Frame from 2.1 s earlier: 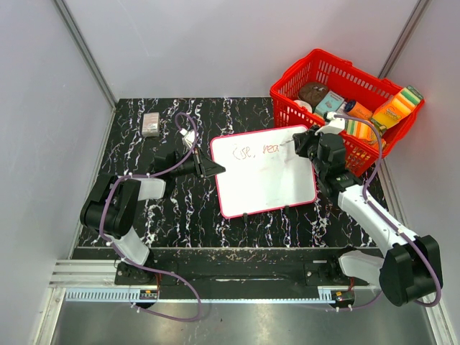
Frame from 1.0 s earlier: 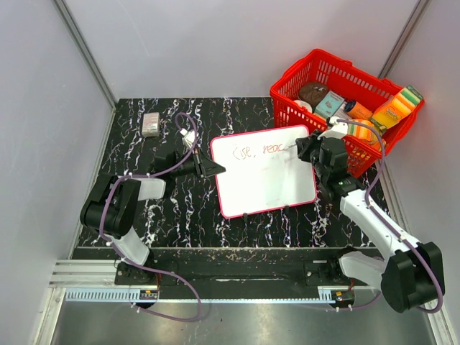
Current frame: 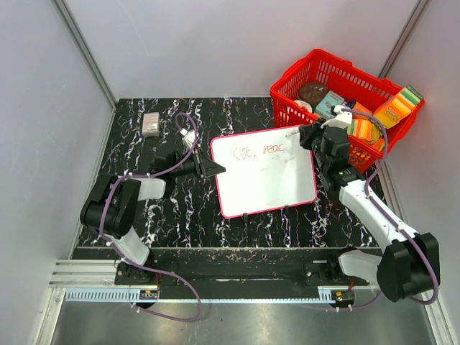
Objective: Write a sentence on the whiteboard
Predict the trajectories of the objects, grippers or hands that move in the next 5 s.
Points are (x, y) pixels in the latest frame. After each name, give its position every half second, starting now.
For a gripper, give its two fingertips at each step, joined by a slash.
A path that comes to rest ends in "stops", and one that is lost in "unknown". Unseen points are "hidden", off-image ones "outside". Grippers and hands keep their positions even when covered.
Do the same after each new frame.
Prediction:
red marker pen: (301, 131) (300, 135) (300, 141) (300, 143) (300, 141) (302, 139) (303, 140) (305, 142) (311, 140) (310, 141) (306, 144)
robot's right gripper: (303, 127)/(305, 128) (302, 131)/(303, 132) (301, 138)/(303, 138) (301, 140)/(302, 141) (301, 135)/(302, 136) (303, 134)/(305, 135) (304, 136)/(305, 136) (305, 140)/(306, 141) (313, 135)/(314, 136) (312, 138)/(313, 138) (307, 140)/(309, 140)

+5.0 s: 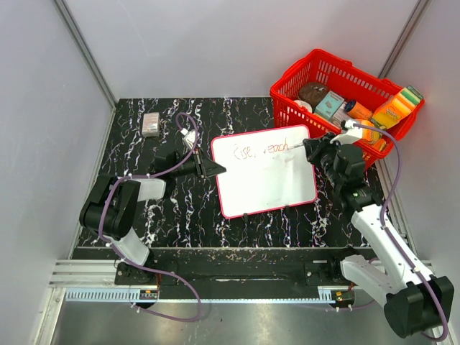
red marker pen: (305, 144) (279, 156) (258, 165) (257, 160) (258, 159) (256, 160) (255, 163) (255, 171) (254, 172) (250, 166) (252, 164)
robot's right gripper: (307, 140)/(308, 141) (282, 150)/(283, 150) (255, 162)/(257, 162) (256, 157)/(258, 157) (257, 156)/(258, 156) (255, 156)/(256, 156) (253, 159)/(255, 159) (253, 168)/(254, 168) (254, 168)/(256, 168) (249, 163)/(250, 163) (252, 161)/(253, 161)

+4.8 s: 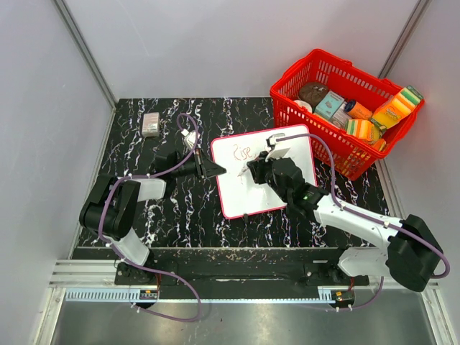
red marker pen: (251, 165) (255, 163) (258, 163) (258, 165) (258, 168) (259, 165) (259, 163) (261, 161) (262, 162) (262, 167) (262, 168)
robot's right gripper: (250, 162)/(252, 162) (255, 158)/(256, 158) (258, 158)/(259, 158) (256, 160)/(258, 160) (256, 165)/(258, 164) (259, 164)/(260, 164) (257, 160)/(258, 159) (260, 157)/(262, 156) (261, 158)/(262, 157) (260, 164)/(262, 164) (261, 165)/(262, 165)

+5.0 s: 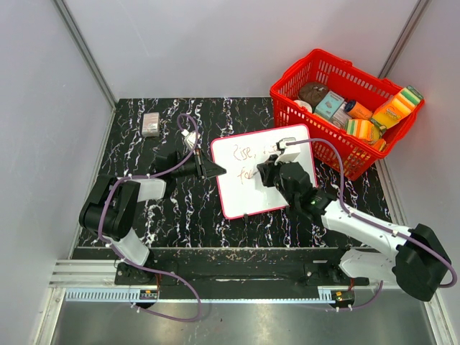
red marker pen: (262, 168) (264, 165) (266, 161) (268, 161) (270, 163) (281, 154) (284, 152) (276, 161) (280, 159) (282, 162) (282, 162)
robot's right gripper: (261, 165)/(262, 165) (262, 161)/(263, 161) (266, 156)/(268, 156) (267, 156)/(269, 156) (269, 159)/(271, 159) (280, 148)/(281, 148) (285, 146)/(286, 146) (275, 157)/(277, 157) (281, 154)/(282, 154) (280, 158)/(281, 158) (281, 157)/(283, 157)

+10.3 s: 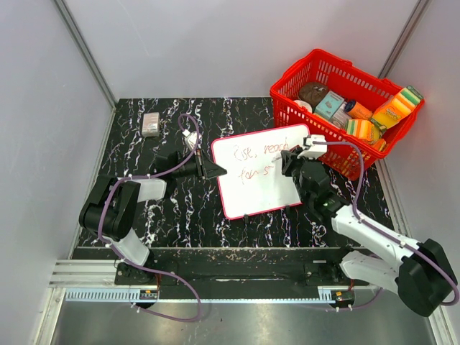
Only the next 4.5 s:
red marker pen: (286, 155) (285, 159) (285, 163) (287, 165) (292, 159) (293, 156) (291, 158) (291, 160) (290, 161) (288, 162)
robot's right gripper: (285, 151)/(287, 151) (283, 153)/(285, 153) (284, 159)/(285, 160) (287, 162)/(288, 162) (291, 153)/(292, 153) (293, 152)/(294, 152) (290, 154)/(291, 154) (291, 156)/(292, 156) (288, 156)/(290, 156) (289, 161)/(290, 161)

